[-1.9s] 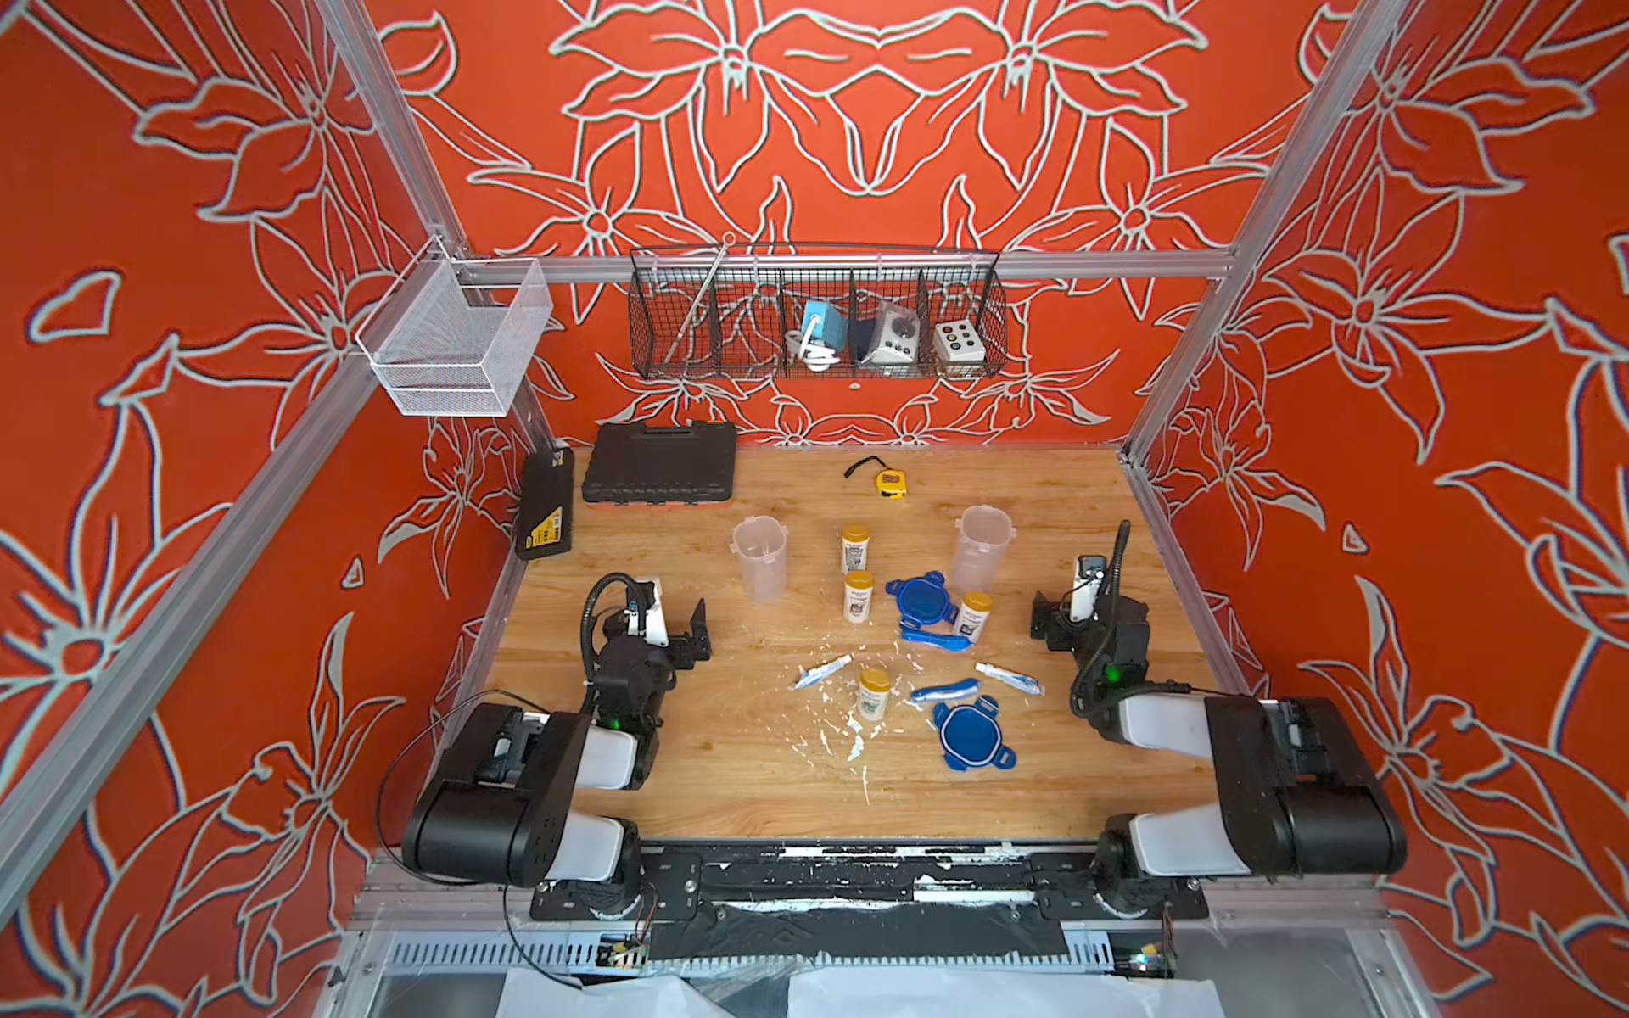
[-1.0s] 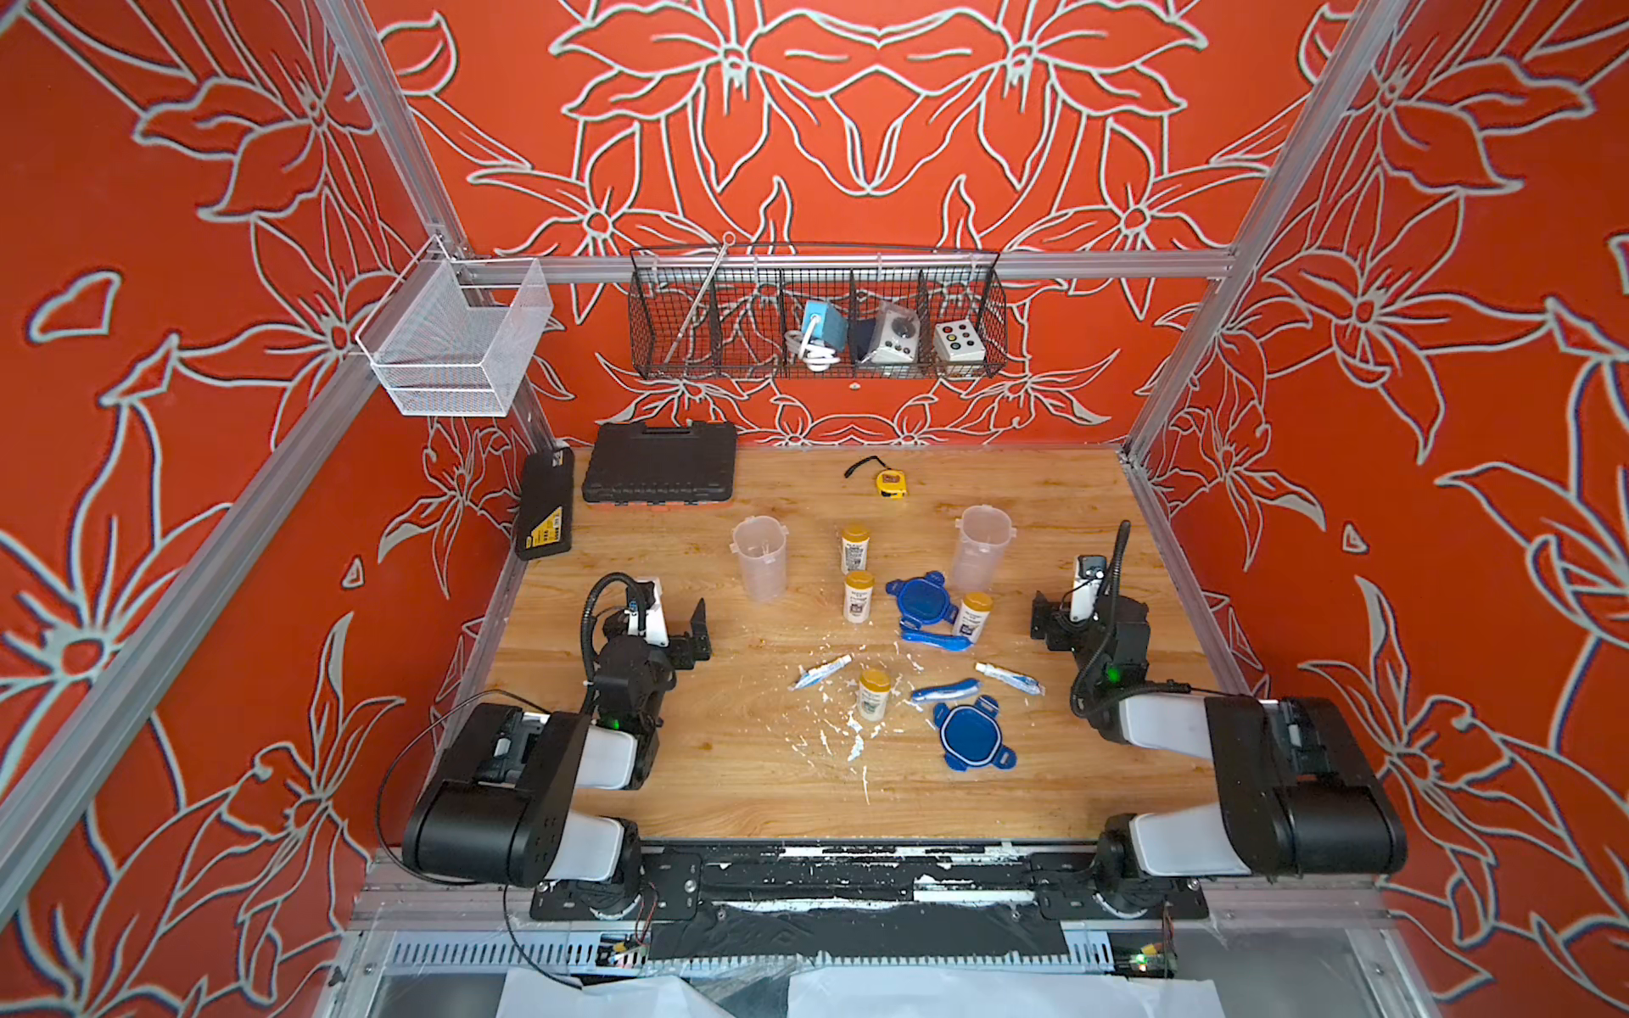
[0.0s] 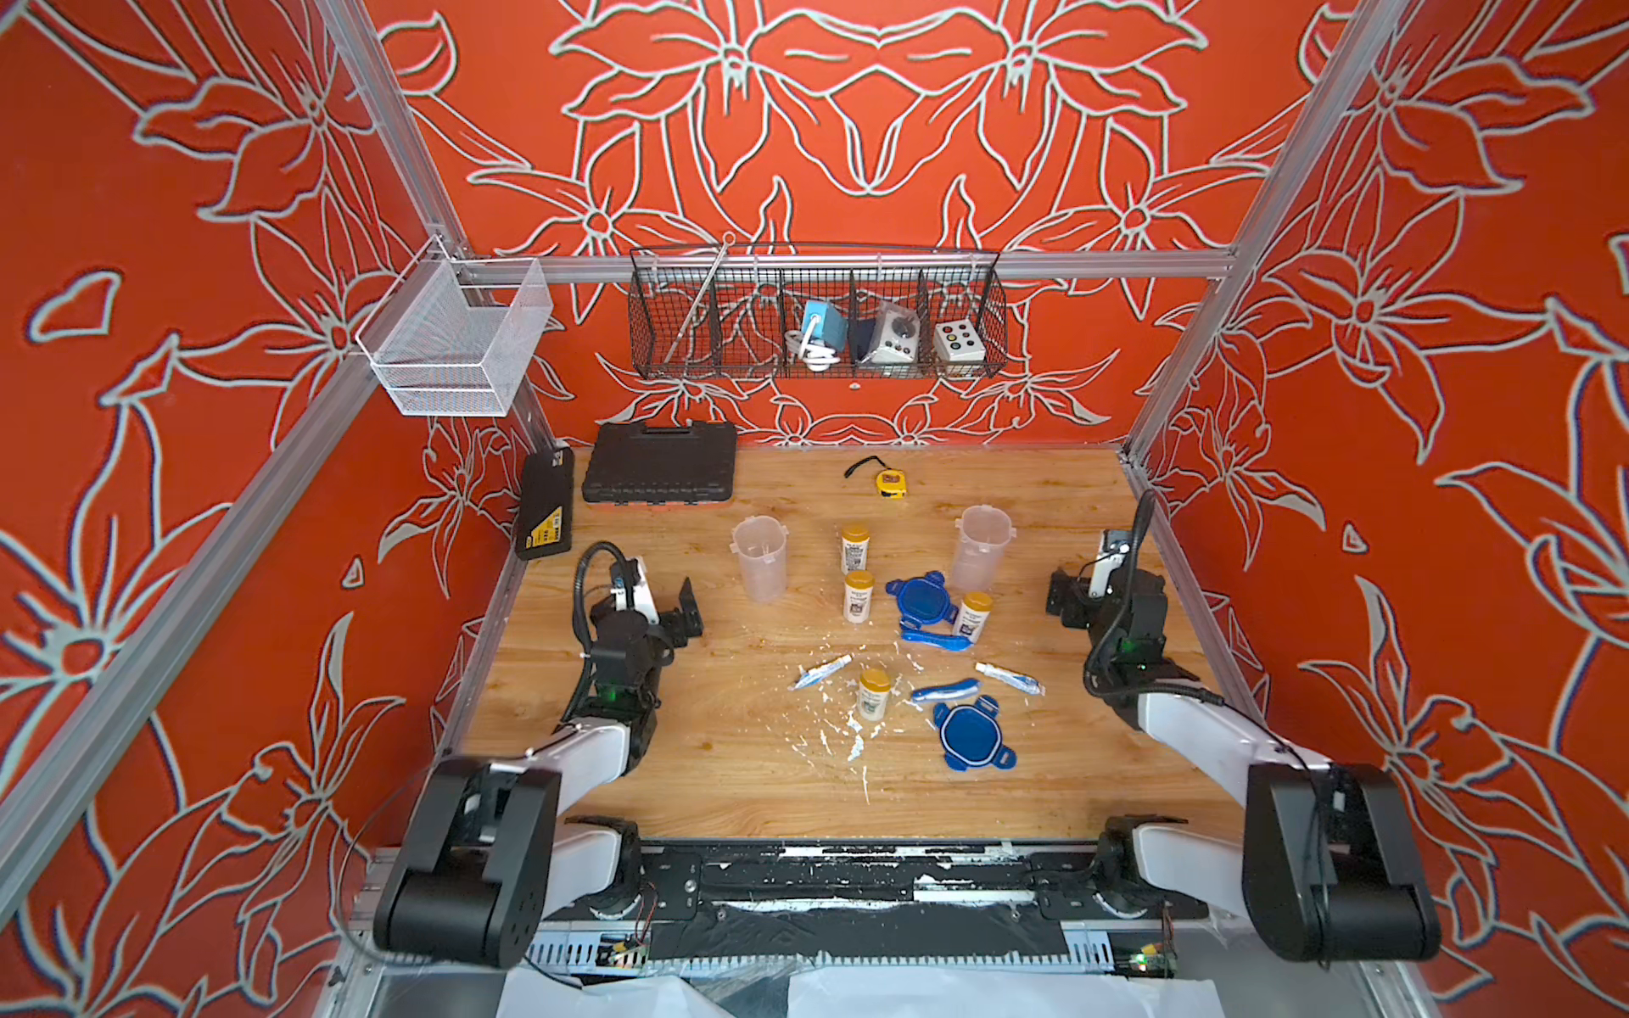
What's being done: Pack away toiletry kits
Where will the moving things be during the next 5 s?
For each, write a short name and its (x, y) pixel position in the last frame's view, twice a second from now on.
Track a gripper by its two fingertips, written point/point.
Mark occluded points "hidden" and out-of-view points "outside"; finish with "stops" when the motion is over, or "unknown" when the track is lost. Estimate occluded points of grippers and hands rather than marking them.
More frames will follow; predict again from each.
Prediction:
white bottle with yellow cap: (873, 692) (873, 692) (873, 692) hidden hidden hidden hidden hidden hidden hidden (761, 573)
robot's left gripper: (625, 589)/(686, 581) (673, 560)/(733, 550) (814, 659)/(870, 690) (841, 674)/(903, 705) (856, 673)/(905, 694) (868, 679)/(894, 691) (849, 619)/(870, 625) (762, 481)/(782, 482) (742, 502)/(762, 504) (750, 532)/(769, 534) (749, 536)/(781, 539)
robot's right gripper: (1062, 570)/(1128, 576) (1068, 533)/(1137, 548) (1017, 627)/(1079, 624) (1010, 638)/(1069, 634) (1014, 628)/(1075, 625) (1019, 621)/(1081, 618) (1024, 581)/(1089, 576) (979, 575)/(1039, 562) (960, 577)/(1017, 562) (945, 567)/(1001, 550) (947, 566)/(1003, 546)

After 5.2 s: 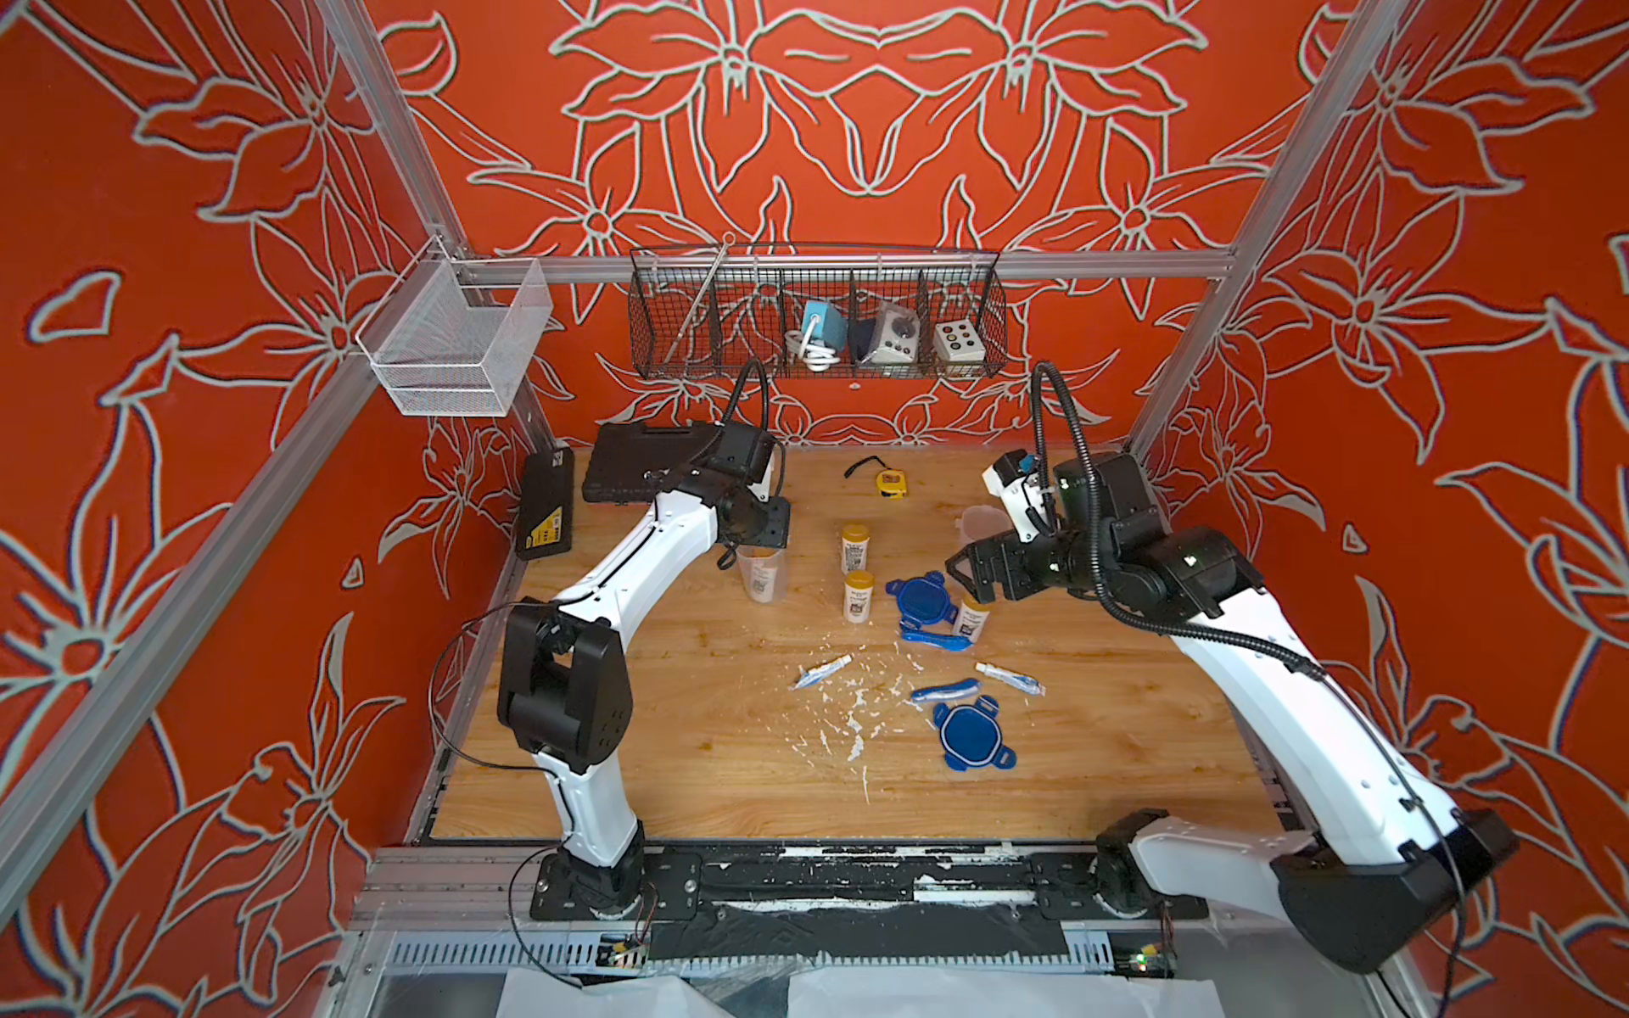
white bottle with yellow cap: (858, 598) (858, 598) hidden (858, 598) (860, 593) (858, 575) hidden hidden (769, 554) stops
robot's left gripper: (748, 525)/(784, 529) (797, 558)/(857, 573) (829, 595)/(886, 608) (848, 583)/(891, 592) (858, 579)/(878, 584) (839, 517)/(862, 523) (751, 480)/(774, 482) (751, 504)/(773, 507) (757, 529)/(777, 532) (757, 530)/(786, 534) (749, 519)/(791, 530)
robot's right gripper: (947, 566)/(1003, 545) (973, 597)/(1032, 576) (981, 621)/(1041, 604) (981, 618)/(1041, 603) (981, 616)/(1041, 601) (973, 602)/(1033, 588) (967, 585)/(1027, 570) (968, 585)/(1027, 571) (962, 582)/(1020, 566) (959, 575)/(1017, 557) (973, 579)/(1034, 559)

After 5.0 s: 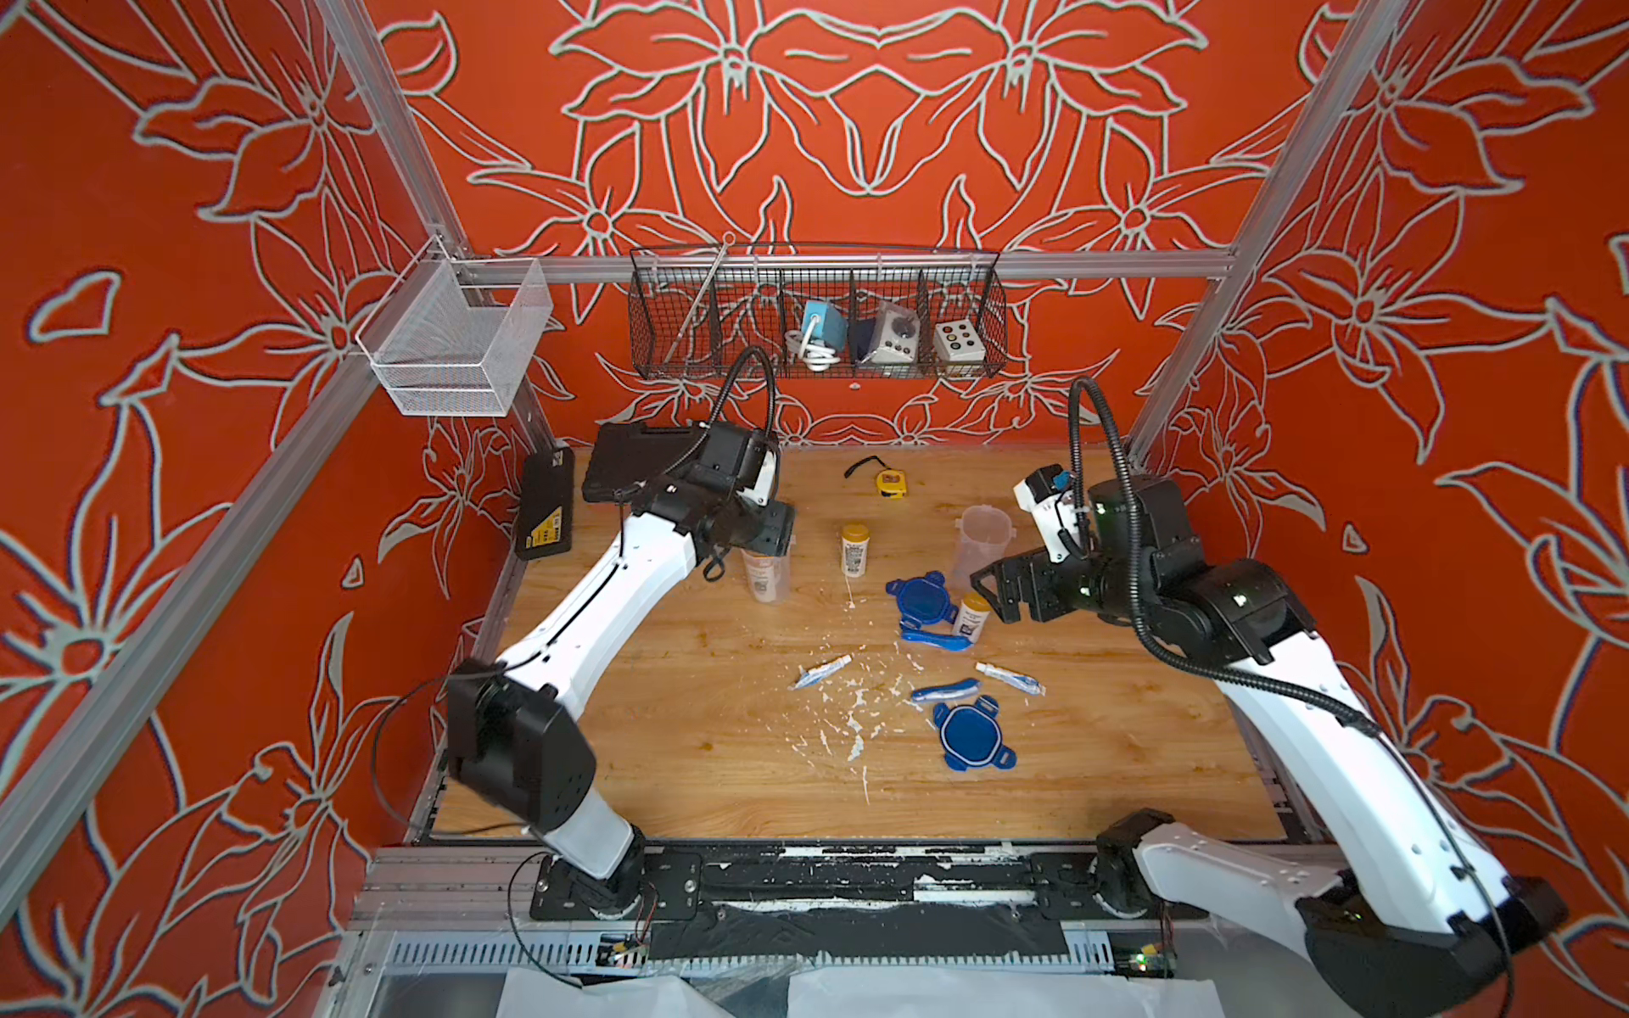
small white toothpaste tube: (822, 672) hidden (822, 672) (823, 672) (827, 660) (832, 618) hidden (781, 539) (780, 553) (779, 569) hidden
robot's left gripper: (749, 519)/(791, 530) (812, 659)/(850, 686) (824, 657)/(852, 682) (838, 660)/(850, 671) (842, 659)/(846, 663) (823, 515)/(828, 517) (800, 483)/(804, 485) (783, 485)/(788, 485) (787, 498)/(791, 499) (779, 509)/(800, 514) (763, 491)/(800, 500)
robot's right gripper: (973, 579)/(1034, 559) (994, 649)/(1056, 635) (993, 650)/(1056, 637) (992, 648)/(1054, 636) (991, 646)/(1053, 633) (987, 625)/(1048, 611) (982, 616)/(1041, 602) (954, 597)/(1011, 586) (962, 595)/(1020, 583) (962, 595)/(1021, 583) (985, 610)/(1048, 596)

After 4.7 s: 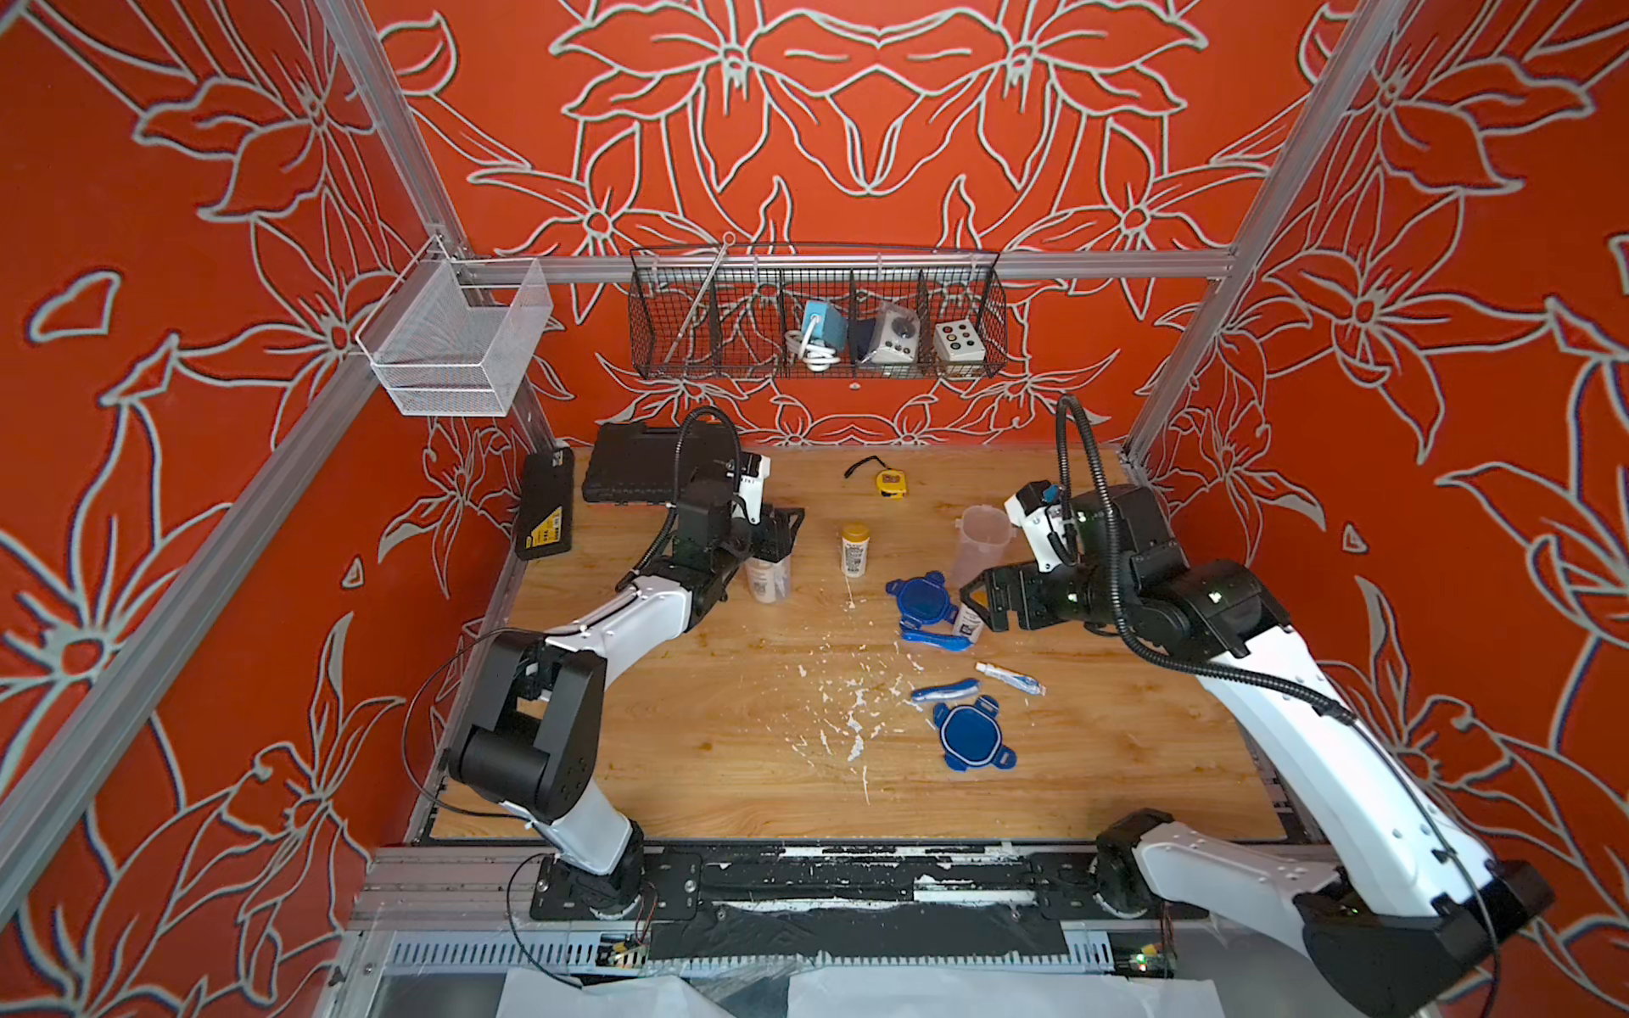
blue and white travel toothbrush: (944, 690) (944, 690) (944, 690) (944, 690) (944, 690) (944, 690) (944, 690) (945, 690) (947, 690) (929, 687) (884, 701)
robot's left gripper: (775, 506)/(804, 513) (795, 532)/(835, 547) (889, 675)/(924, 703) (929, 636)/(958, 666) (927, 636)/(952, 666) (923, 658)/(938, 677) (920, 662)/(937, 685) (917, 690)/(931, 709) (925, 688)/(936, 702) (913, 695)/(920, 704) (845, 723)/(855, 731)
robot's right gripper: (963, 594)/(1021, 582) (1001, 651)/(1065, 644) (1027, 653)/(1087, 669) (1025, 652)/(1084, 670) (1023, 648)/(1079, 668) (1023, 641)/(1077, 661) (1025, 640)/(1079, 661) (1025, 640)/(1080, 659) (1026, 640)/(1080, 659) (1026, 639)/(1080, 658) (1041, 609)/(1100, 626)

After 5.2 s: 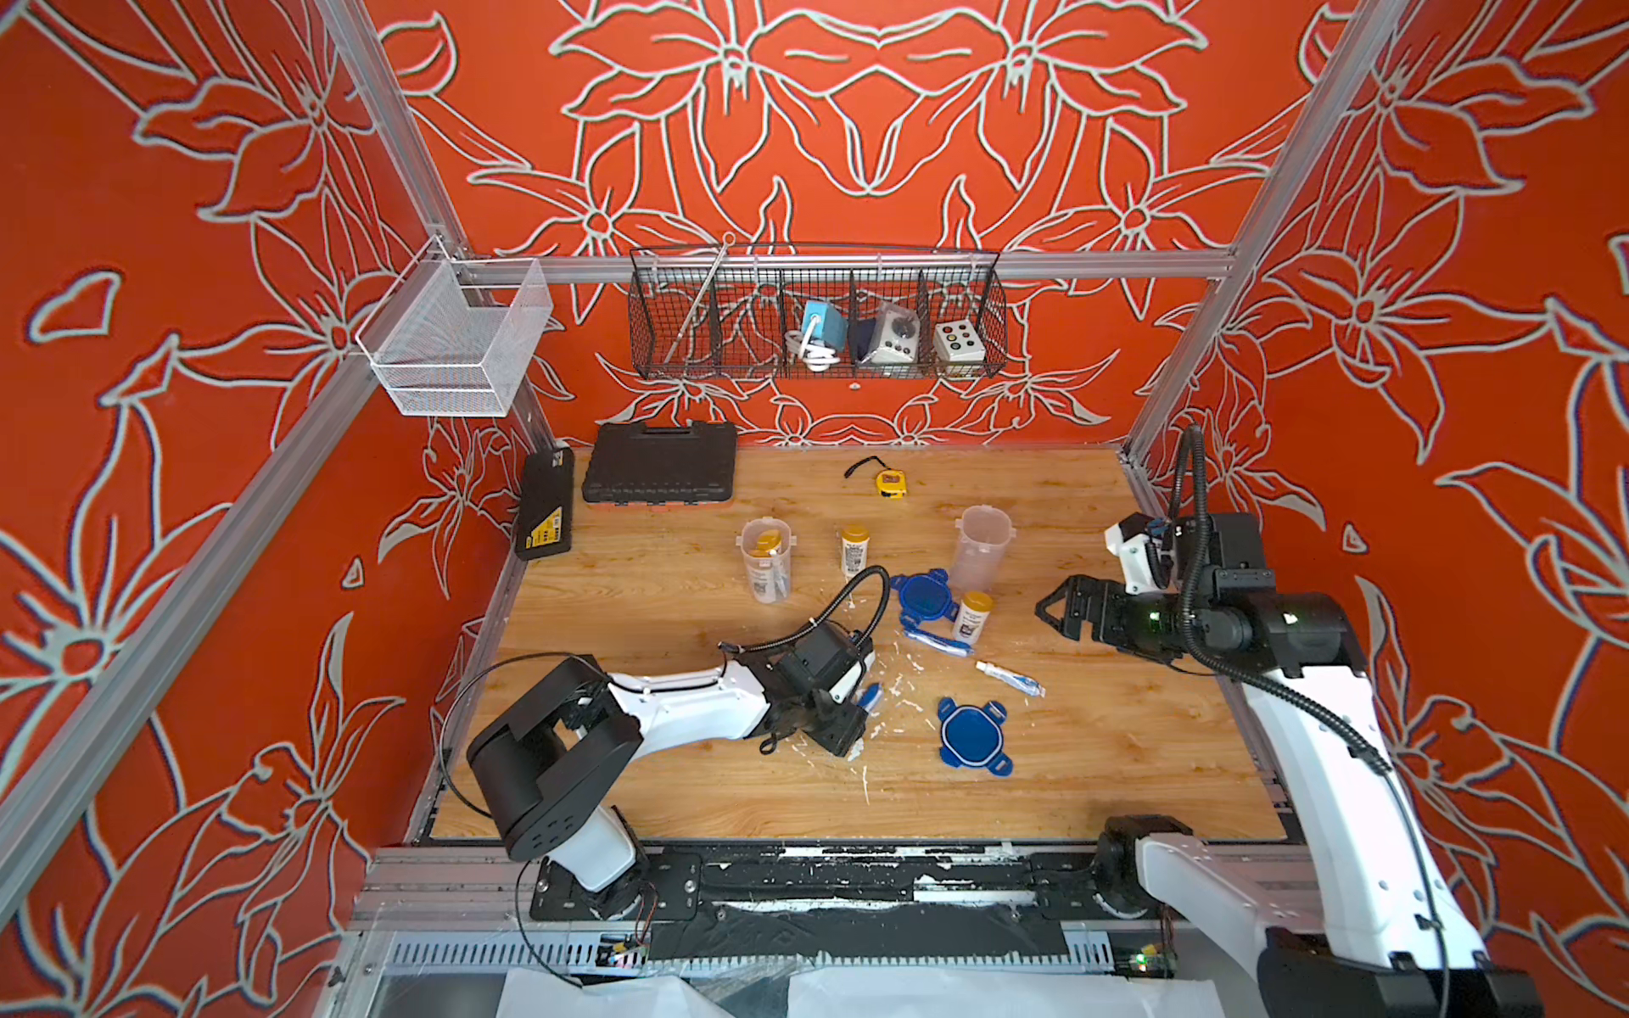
blue and white travel toothbrush: (863, 708) (852, 715) (850, 715) (843, 703) (807, 585) (786, 545) (783, 556) (781, 566) stops
robot's left gripper: (830, 709)/(861, 732) (855, 681)/(888, 704) (863, 685)/(881, 696) (864, 689)/(874, 695) (815, 521)/(826, 524) (798, 481)/(808, 483) (786, 489)/(796, 492) (788, 503)/(798, 505) (774, 507)/(807, 514) (749, 503)/(807, 510) (747, 530)/(804, 540)
robot's right gripper: (1039, 608)/(1098, 626) (1045, 595)/(1106, 613) (1054, 589)/(1118, 606) (1051, 587)/(1115, 601) (963, 561)/(1016, 551) (926, 567)/(976, 548) (920, 566)/(969, 546) (924, 561)/(976, 541) (930, 549)/(985, 526) (946, 564)/(1005, 542) (955, 570)/(1015, 547)

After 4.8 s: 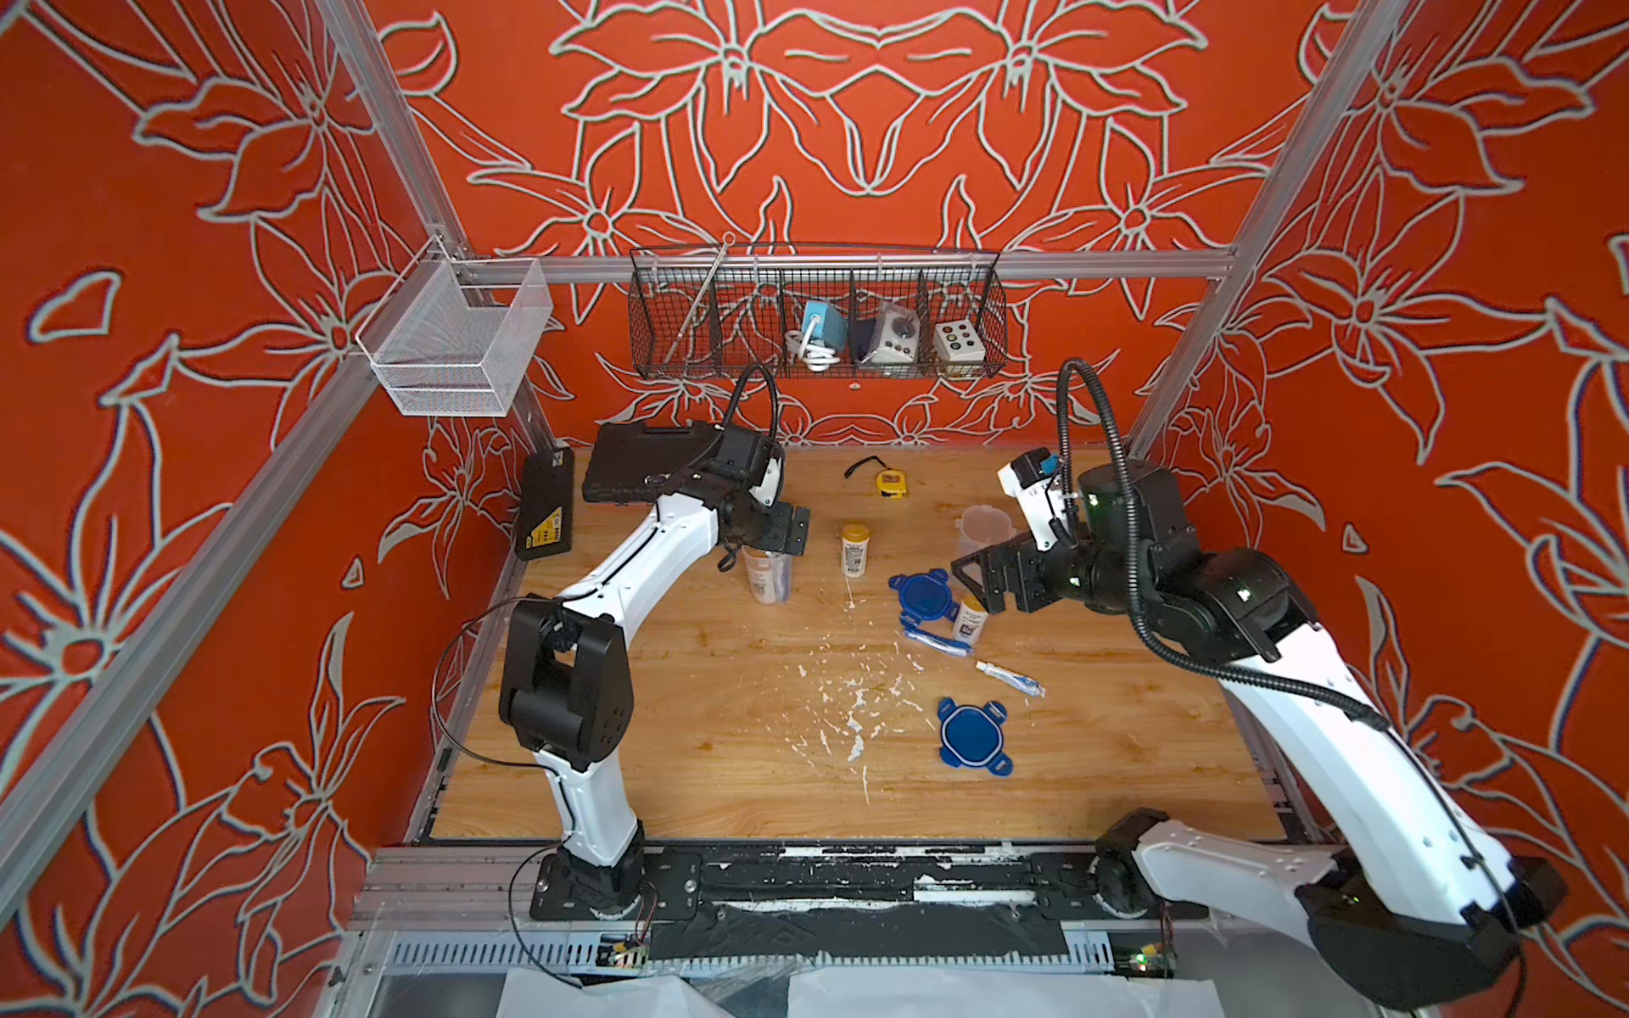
white bottle with yellow cap: (761, 575) (761, 577) (766, 579) (770, 582) (771, 583) (784, 616) (825, 674) stops
white bottle with yellow cap: (769, 565) (769, 569) (773, 572) (778, 574) (779, 575) (792, 608) (832, 662) stops
small white toothpaste tube: (779, 573) (777, 576) (779, 579) (783, 582) (784, 583) (797, 616) (837, 672) stops
blue and white travel toothbrush: (781, 570) (780, 574) (782, 577) (786, 579) (786, 580) (799, 613) (840, 669) stops
clear plastic container: (769, 562) (767, 566) (771, 568) (775, 569) (776, 570) (789, 603) (830, 659) stops
robot's left gripper: (749, 527)/(805, 536) (745, 531)/(801, 544) (752, 532)/(808, 552) (752, 534)/(804, 552) (760, 538)/(803, 553) (777, 571)/(820, 590) (804, 620)/(854, 641) (817, 624)/(876, 643) (806, 600)/(864, 611) (816, 634)/(871, 644) (809, 648)/(863, 655)
robot's right gripper: (953, 567)/(1013, 544) (955, 572)/(1014, 549) (955, 569)/(1015, 546) (957, 572)/(1016, 548) (959, 569)/(1018, 546) (960, 568)/(1020, 546) (964, 580)/(1023, 559) (972, 591)/(1032, 569) (996, 638)/(1058, 622) stops

